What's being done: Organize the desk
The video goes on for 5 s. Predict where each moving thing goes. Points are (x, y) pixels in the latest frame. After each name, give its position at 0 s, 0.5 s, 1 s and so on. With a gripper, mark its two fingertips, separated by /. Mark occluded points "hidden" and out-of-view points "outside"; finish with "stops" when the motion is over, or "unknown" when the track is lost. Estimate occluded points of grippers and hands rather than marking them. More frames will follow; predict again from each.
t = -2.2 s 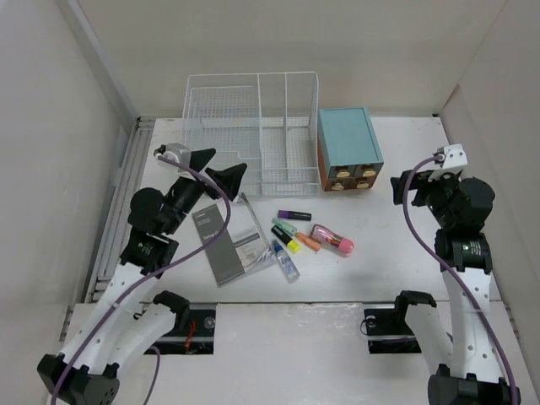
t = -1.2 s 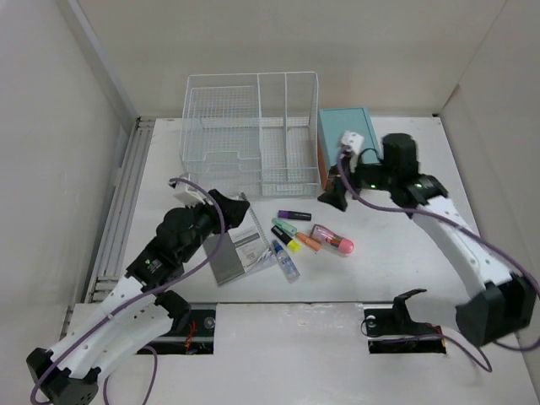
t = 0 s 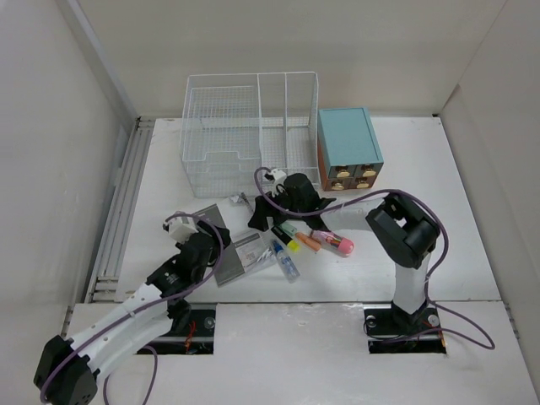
grey and white setup guide booklet: (234, 240) (234, 240) (234, 240) (235, 238) (242, 232) (247, 214) (246, 206) (246, 201) (247, 208) (250, 213) (255, 211)
robot's left gripper: (213, 241)/(226, 230) (216, 250)/(227, 240) (220, 251)/(230, 242) (221, 252)/(232, 242) (211, 242)/(226, 228) (210, 248)/(225, 235) (209, 242)/(223, 227) (206, 231)/(220, 216) (208, 224)/(222, 214) (212, 217)/(224, 213) (220, 214)/(230, 213)
robot's right gripper: (249, 224)/(264, 214) (245, 227)/(261, 218) (246, 229)/(254, 224) (251, 225)/(251, 225) (251, 215)/(251, 215) (267, 196)/(268, 195) (263, 195)/(263, 195) (266, 193)/(266, 193) (269, 194)/(269, 194) (269, 200)/(269, 200) (272, 199)/(272, 199)

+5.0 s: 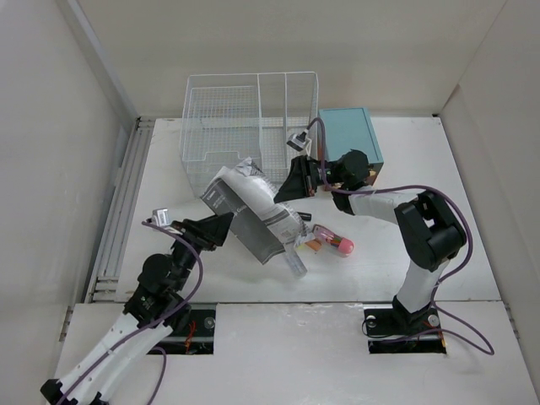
grey and white setup guide booklet: (255, 211) (255, 210) (254, 210) (256, 208) (254, 205) (243, 201) (239, 191) (245, 164) (262, 144) (275, 137) (282, 131)
robot's left gripper: (221, 213)/(231, 212) (222, 211)/(232, 209) (219, 212)/(233, 208) (224, 206)/(227, 206) (224, 199)/(226, 199) (207, 172)/(209, 173) (222, 160)/(225, 160) (229, 135)/(232, 134) (257, 112)/(260, 112) (265, 110)/(268, 109) (273, 99)/(277, 99)
robot's right gripper: (272, 199)/(272, 199) (272, 198)/(272, 198) (272, 200)/(271, 200) (273, 199)/(273, 199) (274, 195)/(272, 196) (292, 179)/(285, 175) (281, 127)/(295, 99) (289, 137)/(317, 120) (280, 133)/(307, 121) (293, 118)/(321, 112) (275, 141)/(300, 133)

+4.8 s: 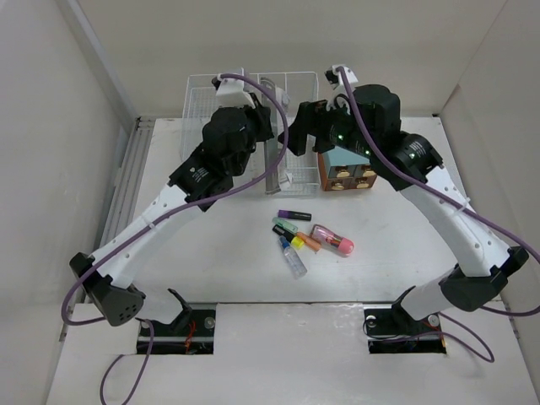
grey and white setup guide booklet: (275, 136) (293, 123) (300, 125) (303, 125) (301, 126) (307, 129) (329, 130) (339, 111) (315, 134) (319, 125) (324, 106)
robot's left gripper: (264, 108)/(268, 107) (287, 94)/(291, 94) (291, 96)/(294, 95) (295, 97)/(299, 96) (297, 97)/(300, 96) (295, 95)/(300, 93) (238, 66)/(261, 55) (243, 114)/(260, 109) (268, 131)/(270, 132) (274, 133)/(269, 125) (268, 126)/(263, 139)
robot's right gripper: (281, 134)/(306, 127) (268, 152)/(294, 143) (287, 140)/(315, 136) (297, 137)/(315, 133) (303, 136)/(306, 136) (310, 133)/(312, 132) (336, 136)/(338, 136) (351, 108)/(351, 107) (338, 135)/(337, 133) (346, 131)/(345, 129) (359, 102)/(358, 100)

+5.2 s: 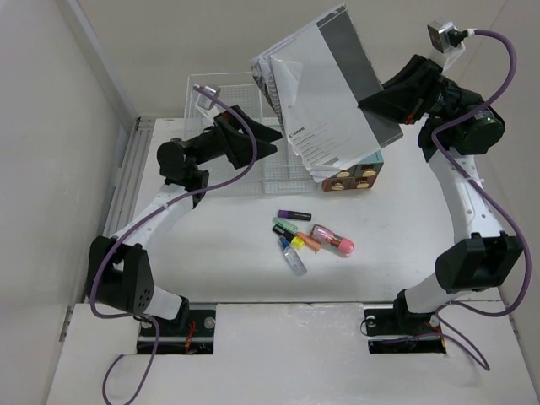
grey and white setup guide booklet: (327, 94) (324, 97) (314, 106) (306, 115) (313, 123) (323, 131) (330, 124) (339, 111) (335, 116) (332, 122) (332, 102)
robot's left gripper: (281, 133)/(276, 146) (291, 127)/(285, 143) (297, 129)/(292, 146) (297, 141)/(296, 144) (303, 148)/(302, 152) (308, 149)/(308, 152) (290, 127)/(303, 152) (221, 125)/(250, 152) (261, 134)/(283, 154) (276, 134)/(285, 166) (264, 139)/(277, 170)
robot's right gripper: (360, 99)/(359, 97) (355, 101)/(354, 100) (336, 112)/(335, 111) (336, 115)/(333, 107) (334, 121)/(325, 101) (328, 116)/(326, 113) (333, 114)/(332, 112) (346, 91)/(345, 90) (350, 90)/(350, 88) (340, 102)/(340, 100) (346, 84)/(345, 82)

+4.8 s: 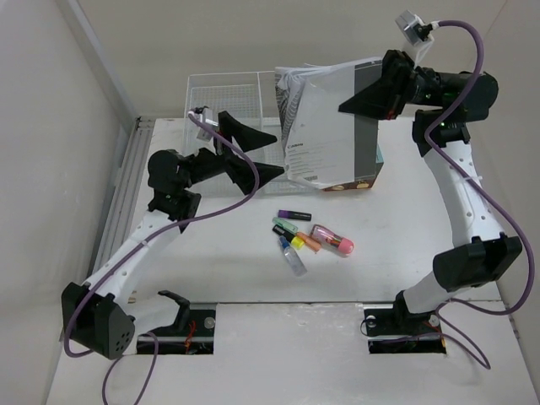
grey and white setup guide booklet: (329, 123) (337, 66) (308, 100) (311, 89) (308, 84) (307, 84) (302, 94) (301, 105) (301, 115) stops
robot's left gripper: (276, 137)/(283, 168) (248, 144)/(265, 178) (242, 149)/(260, 181) (243, 156)/(262, 187) (245, 160)/(263, 191) (246, 165)/(263, 195) (250, 167)/(266, 196) (251, 168)/(266, 198) (252, 169)/(266, 200) (251, 179)/(252, 180) (254, 206)/(266, 207)
robot's right gripper: (339, 102)/(338, 100) (342, 47)/(343, 46) (307, 98)/(309, 97) (313, 72)/(316, 72) (300, 68)/(302, 68) (311, 65)/(313, 65) (303, 78)/(305, 78) (294, 96)/(314, 94) (300, 94)/(330, 92) (356, 102)/(383, 93) (334, 186)/(349, 182)

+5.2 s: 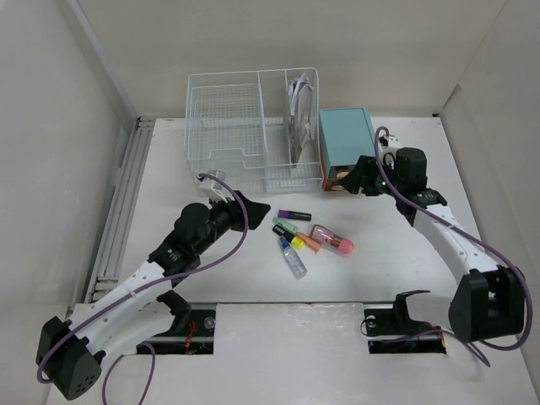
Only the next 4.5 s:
small clear drawer with gold handle: (340, 162) (340, 162) (340, 162) (341, 168) (346, 187) stops
robot's left gripper: (254, 204)/(268, 205) (251, 204)/(268, 205) (251, 204)/(268, 206) (249, 204)/(266, 206) (248, 204)/(265, 206) (248, 204)/(265, 206) (248, 203)/(265, 206) (244, 204)/(262, 207) (242, 206)/(259, 209) (240, 206)/(258, 210)
robot's right gripper: (339, 181)/(355, 181) (335, 180)/(349, 183) (336, 173)/(346, 176) (340, 181)/(348, 183) (346, 207)/(357, 208) (337, 222)/(352, 217) (324, 223)/(337, 209) (310, 247)/(313, 227) (319, 245)/(324, 226) (323, 243)/(327, 228)

